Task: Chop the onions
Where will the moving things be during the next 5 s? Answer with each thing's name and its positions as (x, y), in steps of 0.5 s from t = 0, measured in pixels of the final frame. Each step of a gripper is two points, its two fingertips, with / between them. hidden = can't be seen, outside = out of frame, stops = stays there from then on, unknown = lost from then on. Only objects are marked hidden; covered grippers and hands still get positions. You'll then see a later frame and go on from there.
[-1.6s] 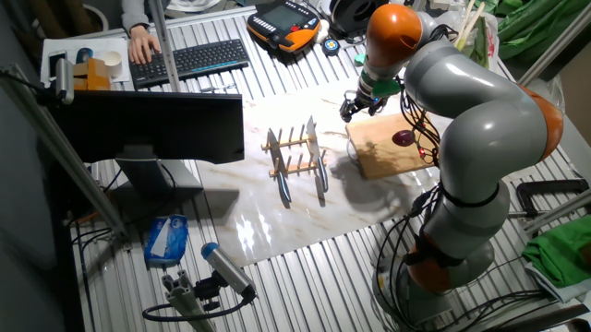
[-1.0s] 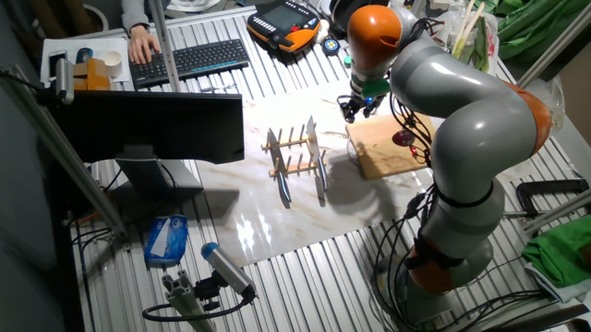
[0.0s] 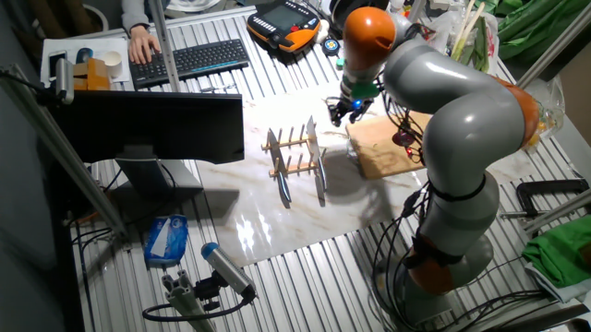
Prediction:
robot gripper: (336, 125)/(354, 122) (327, 127)/(345, 124) (318, 129)/(336, 126) (311, 130)/(330, 128) (308, 134)/(327, 133) (308, 139)/(326, 138) (308, 142)/(325, 140) (309, 142)/(322, 140) (310, 141)/(320, 140) stops

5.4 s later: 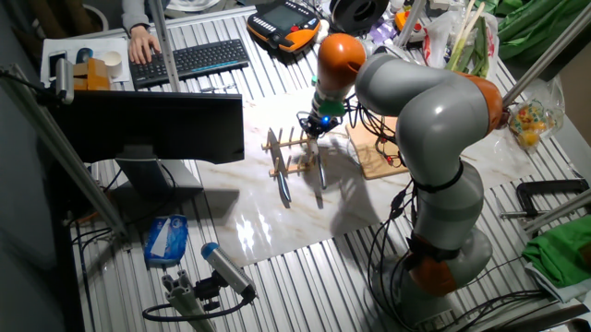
steel kitchen knife: (316, 150) (318, 145) (322, 141) (323, 139) (324, 137) (325, 136) (327, 135) (338, 133) (349, 136) (364, 139) (377, 141)
robot gripper: (311, 138)/(316, 137) (314, 134)/(318, 133) (317, 130)/(322, 129) (318, 128)/(323, 127) (320, 125)/(324, 124) (320, 124)/(325, 123) (321, 123)/(326, 122) (331, 121)/(336, 120) (343, 125)/(347, 124) (356, 127)/(361, 126) (368, 128)/(372, 127)

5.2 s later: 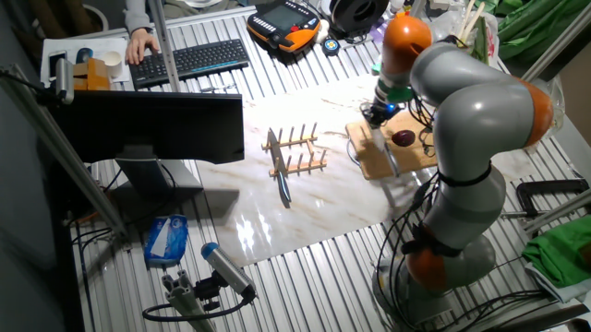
steel kitchen knife: (381, 141) (395, 141) (406, 142) (411, 144) (411, 145) (410, 144) (409, 143) (407, 143) (404, 142) (407, 139) (413, 139)
robot gripper: (372, 128)/(377, 127) (386, 128)/(391, 127) (398, 129)/(402, 128) (404, 131)/(408, 130) (404, 132)/(408, 131) (402, 131)/(406, 130) (400, 130)/(404, 129) (398, 130)/(403, 129) (398, 130)/(402, 129) (401, 126)/(406, 125) (406, 125)/(410, 124)

